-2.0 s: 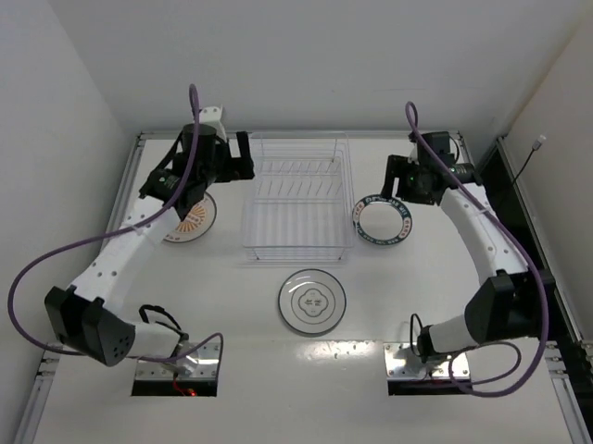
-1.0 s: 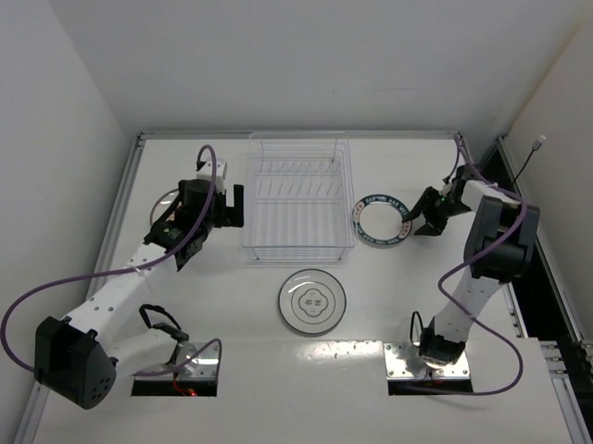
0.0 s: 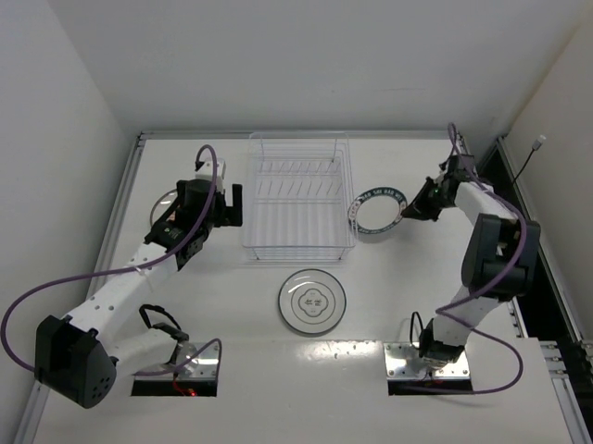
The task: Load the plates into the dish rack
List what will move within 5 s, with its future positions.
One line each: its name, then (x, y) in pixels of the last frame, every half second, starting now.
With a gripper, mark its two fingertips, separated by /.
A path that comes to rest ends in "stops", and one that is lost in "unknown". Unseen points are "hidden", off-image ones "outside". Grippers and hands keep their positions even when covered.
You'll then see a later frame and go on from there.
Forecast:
white plate with dark green rim: (377, 210) (390, 180) (376, 149) (354, 161) (355, 156) (347, 163) (340, 164) (336, 168) stops
right gripper: (400, 214)/(404, 217) (411, 178)/(414, 181) (399, 144)/(402, 149) (373, 153)/(376, 157) (368, 150)/(373, 153) (354, 155)/(359, 157) (342, 158)/(348, 159) (335, 171)/(348, 172) (351, 251)/(371, 260) (340, 294)/(352, 303) (332, 300)/(345, 310)

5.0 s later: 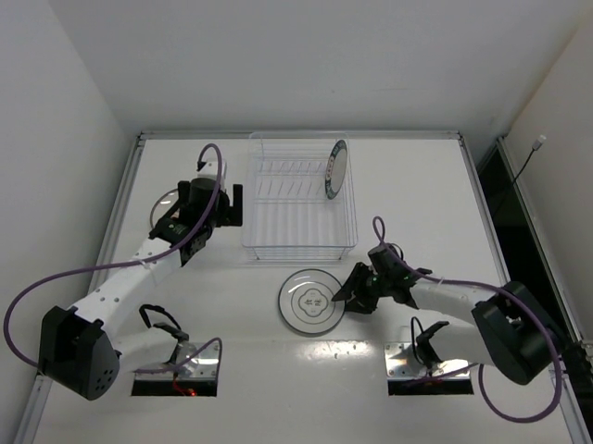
white plate with black line motif: (312, 302) (300, 293) (304, 273) (319, 219) (330, 174) (328, 165) stops
plate with orange sunburst pattern: (184, 215) (184, 215) (184, 215) (184, 215) (184, 215) (184, 215) (184, 215) (184, 215) (185, 214) (186, 213) (187, 201)
left gripper: (238, 184)/(206, 184) (238, 184)/(206, 184) (238, 184)/(206, 184) (235, 183)/(194, 184) (232, 182)/(179, 183) (231, 181)/(174, 183) (228, 181)/(172, 185) (197, 201)/(166, 213) (173, 219)/(141, 258) (176, 222)/(162, 246) (179, 219)/(174, 230)
right gripper: (332, 300)/(345, 310) (324, 300)/(329, 304) (332, 280)/(336, 284) (334, 224)/(339, 226) (329, 173)/(334, 175) (320, 166)/(326, 167) (314, 170)/(330, 170) (337, 186)/(347, 193) (348, 208)/(353, 218) (353, 210)/(359, 220) (355, 213)/(363, 222)

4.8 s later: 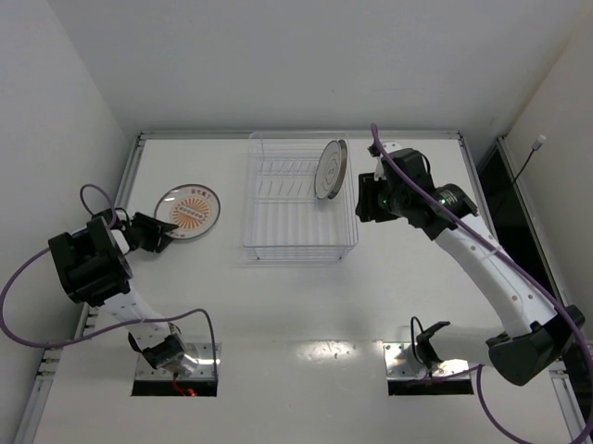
plate with orange sunburst pattern: (187, 212) (188, 187) (222, 179) (269, 189) (288, 199) (289, 203) (289, 203) (305, 184) (325, 153) (330, 145) (325, 159)
left gripper: (179, 226)/(173, 239) (179, 211)/(175, 219) (209, 205)/(206, 210) (249, 206)/(245, 211) (262, 208)/(259, 213) (262, 211)/(259, 216) (262, 211)/(259, 216) (259, 205)/(242, 194) (242, 200)/(212, 170) (212, 204)/(190, 169) (212, 205)/(190, 171)
right gripper: (357, 212)/(362, 221) (354, 214)/(364, 223) (331, 209)/(349, 218) (317, 191)/(332, 204) (325, 177)/(341, 194) (329, 186)/(353, 200) (319, 208)/(333, 214) (330, 193)/(336, 197) (349, 167)/(354, 171) (342, 157)/(347, 160) (321, 162)/(327, 164)

